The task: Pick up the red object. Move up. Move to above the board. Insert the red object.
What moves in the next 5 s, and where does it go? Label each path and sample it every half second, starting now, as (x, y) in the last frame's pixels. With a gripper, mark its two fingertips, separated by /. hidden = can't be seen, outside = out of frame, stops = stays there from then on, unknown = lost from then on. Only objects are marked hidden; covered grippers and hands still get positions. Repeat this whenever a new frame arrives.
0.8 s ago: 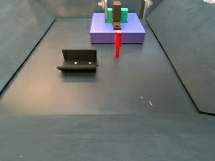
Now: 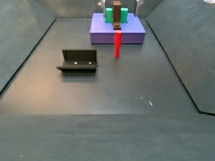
red peg: (118, 43) (118, 43) (118, 43) (118, 43) (118, 43) (117, 41) (116, 41) (116, 33) (117, 12) hidden hidden
gripper: (105, 16)/(133, 16) (104, 25)/(129, 25) (104, 33)/(128, 33) (105, 39)/(128, 38) (112, 41)/(122, 40) (111, 39)/(121, 39) (111, 40)/(121, 40) (109, 35)/(120, 35) (110, 9)/(122, 9) outside outside

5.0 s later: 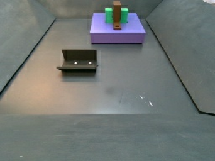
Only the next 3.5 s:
red peg: hidden hidden hidden (116, 1) (116, 7) (117, 12) (117, 16) (117, 17)
gripper: outside outside outside outside (112, 3)/(121, 4) (112, 9)/(121, 9) (112, 12)/(120, 12) (112, 18)/(120, 19)

